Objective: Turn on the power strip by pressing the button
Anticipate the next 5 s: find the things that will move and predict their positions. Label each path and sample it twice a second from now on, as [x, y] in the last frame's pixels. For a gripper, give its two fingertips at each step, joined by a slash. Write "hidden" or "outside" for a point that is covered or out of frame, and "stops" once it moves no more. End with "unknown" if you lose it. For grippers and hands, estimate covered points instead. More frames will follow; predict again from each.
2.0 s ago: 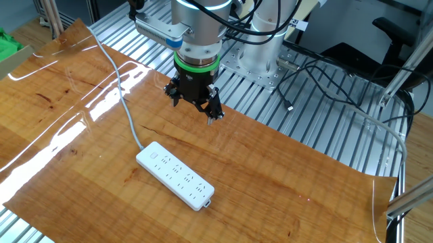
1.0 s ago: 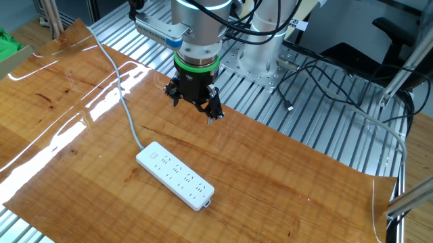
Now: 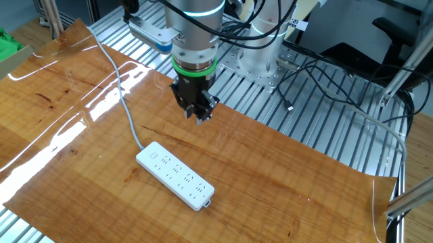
gripper: [198, 122]/[190, 117] [187, 124]/[187, 124] [177, 134]/[174, 132] [168, 139]/[163, 136] [159, 142]/[153, 138] [155, 146]/[148, 142] [154, 151]/[143, 144] stops

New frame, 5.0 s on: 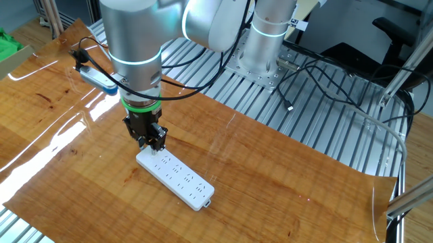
gripper: [154, 152]/[143, 146] [152, 153]/[141, 146] [155, 153]/[138, 143] [154, 151]/[137, 141] [154, 151]/[137, 141] [153, 151]/[136, 141] [154, 151]/[133, 138] stops

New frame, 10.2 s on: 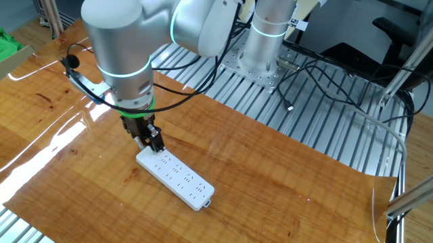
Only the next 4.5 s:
gripper: [156, 151]/[136, 136] [155, 151]/[136, 136] [155, 153]/[135, 138] [155, 156]/[136, 141] [154, 155]/[134, 140] [154, 145]/[134, 129] [152, 144]/[132, 129] [153, 143]/[131, 129] [153, 138]/[134, 126] [164, 131]/[151, 124]

